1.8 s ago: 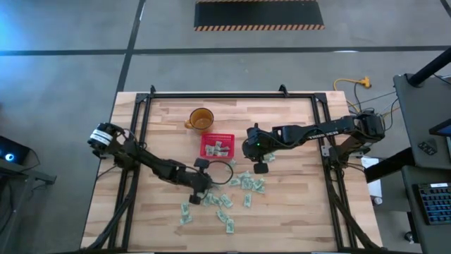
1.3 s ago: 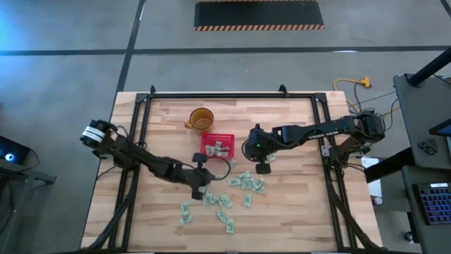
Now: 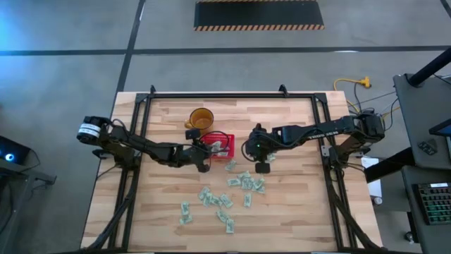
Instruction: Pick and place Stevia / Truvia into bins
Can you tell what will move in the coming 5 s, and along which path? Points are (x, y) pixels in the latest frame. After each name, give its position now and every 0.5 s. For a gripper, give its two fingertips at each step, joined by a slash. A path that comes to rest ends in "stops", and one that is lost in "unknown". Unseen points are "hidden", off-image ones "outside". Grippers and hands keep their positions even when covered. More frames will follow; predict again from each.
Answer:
robot's left gripper: (211, 143)/(212, 145) (205, 144)/(207, 150) (205, 145)/(206, 151) (205, 149)/(207, 155) (205, 154)/(206, 160) (203, 160)/(203, 167) (201, 162)/(202, 169) (201, 162)/(202, 169) (201, 162)/(201, 169) (193, 163)/(194, 169) (188, 173)/(188, 179)
robot's right gripper: (251, 156)/(250, 154) (263, 162)/(263, 160) (265, 160)/(266, 158) (264, 159)/(264, 157) (265, 159)/(265, 159) (262, 156)/(262, 156) (267, 157)/(267, 156) (266, 159)/(267, 155) (266, 157)/(266, 157) (260, 154)/(260, 154) (235, 139)/(235, 139)

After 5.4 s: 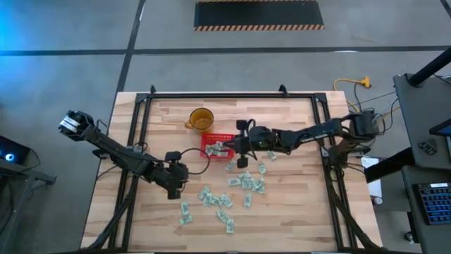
green sweetener packet: (204, 193) (204, 193) (204, 193) (204, 193) (204, 193) (204, 193) (204, 193) (204, 193) hidden (207, 149) (208, 144)
robot's left gripper: (188, 174)/(188, 180) (188, 173)/(188, 180) (196, 177)/(196, 183) (200, 191)/(199, 197) (202, 192)/(201, 198) (201, 190)/(200, 196) (200, 190)/(200, 196) (200, 193)/(199, 194) (199, 188)/(199, 188) (198, 161)/(198, 161) (205, 143)/(205, 143)
robot's right gripper: (223, 143)/(223, 143) (221, 142)/(221, 142) (224, 146)/(224, 140) (238, 150)/(238, 146) (241, 150)/(240, 147) (241, 150)/(240, 147) (241, 150)/(240, 147) stops

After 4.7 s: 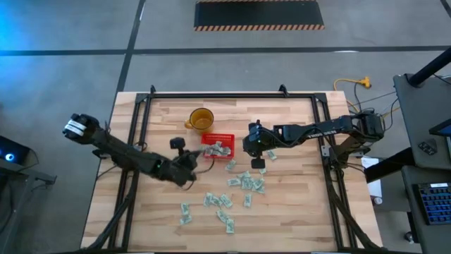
green sweetener packet: (271, 155) (271, 155) (271, 155) hidden hidden hidden hidden hidden hidden hidden (230, 142)
robot's left gripper: (200, 150)/(200, 150) (205, 143)/(205, 143) (204, 143)/(205, 148) (205, 149)/(206, 156) (205, 150)/(206, 157) (204, 151)/(206, 158) (204, 151)/(206, 158) (204, 151)/(206, 158) (204, 151)/(205, 158) (191, 162)/(191, 169) (189, 168)/(190, 174)
robot's right gripper: (244, 151)/(244, 148) (244, 151)/(244, 148) (249, 152)/(248, 150) (264, 155)/(265, 153) (269, 152)/(270, 150) (267, 152)/(268, 150) (264, 157)/(267, 151) (266, 158)/(267, 155) (264, 148)/(264, 148) (253, 132)/(253, 132) (231, 139)/(231, 138)

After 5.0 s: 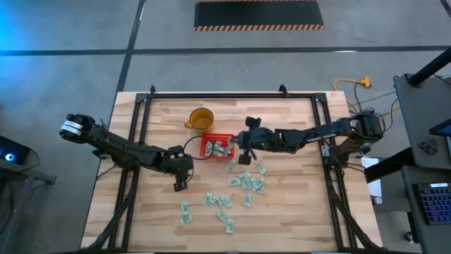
green sweetener packet: (185, 209) (185, 209) (185, 209) (185, 209) (185, 209) (186, 208) (194, 186) (204, 157) (211, 144) stops
robot's left gripper: (189, 168)/(190, 174) (190, 167)/(190, 174) (190, 168)/(190, 174) (190, 191)/(189, 198) (185, 200)/(184, 207) (185, 202)/(185, 205) (190, 197)/(190, 197) (199, 155)/(199, 155) (209, 138)/(209, 138) (210, 139)/(210, 141) (208, 139)/(210, 146)
robot's right gripper: (231, 139)/(231, 138) (225, 141)/(225, 141) (226, 143)/(227, 137) (236, 148)/(237, 142) (237, 149)/(237, 143) (237, 149)/(237, 143) (237, 149)/(237, 144) (237, 149)/(237, 144) (237, 149)/(237, 144) (237, 149)/(237, 144) (254, 155)/(254, 151)

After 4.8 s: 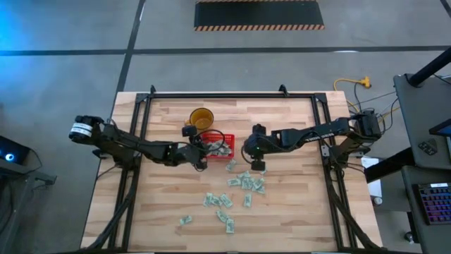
green sweetener packet: (261, 169) hidden (261, 169) (260, 168) (255, 164) (241, 156) (227, 147) (221, 145) stops
robot's left gripper: (209, 138)/(211, 143) (208, 143)/(209, 149) (208, 144)/(209, 150) (207, 144)/(209, 151) (207, 145)/(208, 151) (203, 148)/(205, 155) (197, 166)/(197, 173) (198, 170)/(197, 177) (204, 179)/(203, 186) (210, 191)/(208, 197) (207, 194)/(206, 197)
robot's right gripper: (248, 152)/(248, 148) (257, 161)/(258, 157) (263, 165)/(264, 162) (259, 167)/(260, 164) (260, 166)/(260, 165) (254, 155)/(254, 155) (233, 142)/(233, 142) (225, 139)/(225, 139) (229, 145)/(229, 138) (240, 149)/(240, 142) (241, 149)/(242, 143)

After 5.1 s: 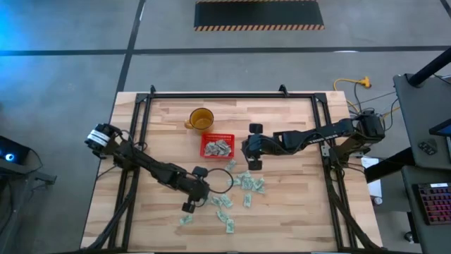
green sweetener packet: (208, 199) hidden (210, 145) (215, 143) stops
robot's left gripper: (207, 195)/(206, 196) (207, 180)/(207, 181) (206, 144)/(206, 144) (211, 140)/(212, 143) (207, 142)/(209, 149) (203, 146)/(205, 154) stops
robot's right gripper: (242, 149)/(242, 144) (256, 158)/(257, 154) (245, 158)/(245, 155) (243, 160)/(244, 156) (238, 165)/(238, 159) (237, 157)/(238, 151) (235, 160)/(236, 154) (233, 161)/(235, 156) (234, 164)/(235, 159) (238, 162)/(240, 157) (235, 163)/(236, 157)

